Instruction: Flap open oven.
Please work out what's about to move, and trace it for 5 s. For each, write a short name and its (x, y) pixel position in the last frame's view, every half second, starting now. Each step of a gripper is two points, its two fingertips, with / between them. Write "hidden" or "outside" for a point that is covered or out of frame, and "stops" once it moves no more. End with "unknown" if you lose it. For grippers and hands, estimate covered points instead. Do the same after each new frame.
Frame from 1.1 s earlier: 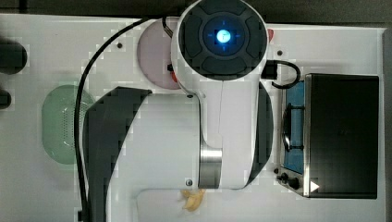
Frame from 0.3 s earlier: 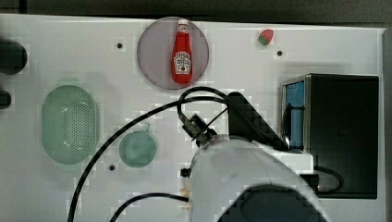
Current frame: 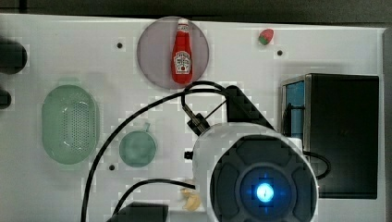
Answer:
blue oven door with black handle: (293, 127) (293, 127) (293, 127) (293, 127) (293, 127) (293, 127) (293, 127) (293, 127) hidden (265, 126) (260, 125)
gripper: (221, 152)/(210, 138) (246, 147)/(234, 137) (290, 135)/(276, 131) (307, 135)/(295, 132) (313, 128)/(303, 127) (306, 133)/(295, 132) (306, 132)/(296, 132) (303, 129)/(293, 129) (279, 124)/(270, 124) (247, 125)/(239, 126) (241, 127)/(234, 127)

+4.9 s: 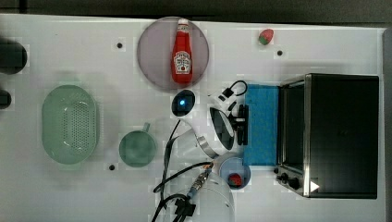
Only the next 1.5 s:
gripper: (241, 127)/(234, 127) (240, 125)/(232, 125) (227, 121)/(219, 119) (211, 102)/(202, 96)

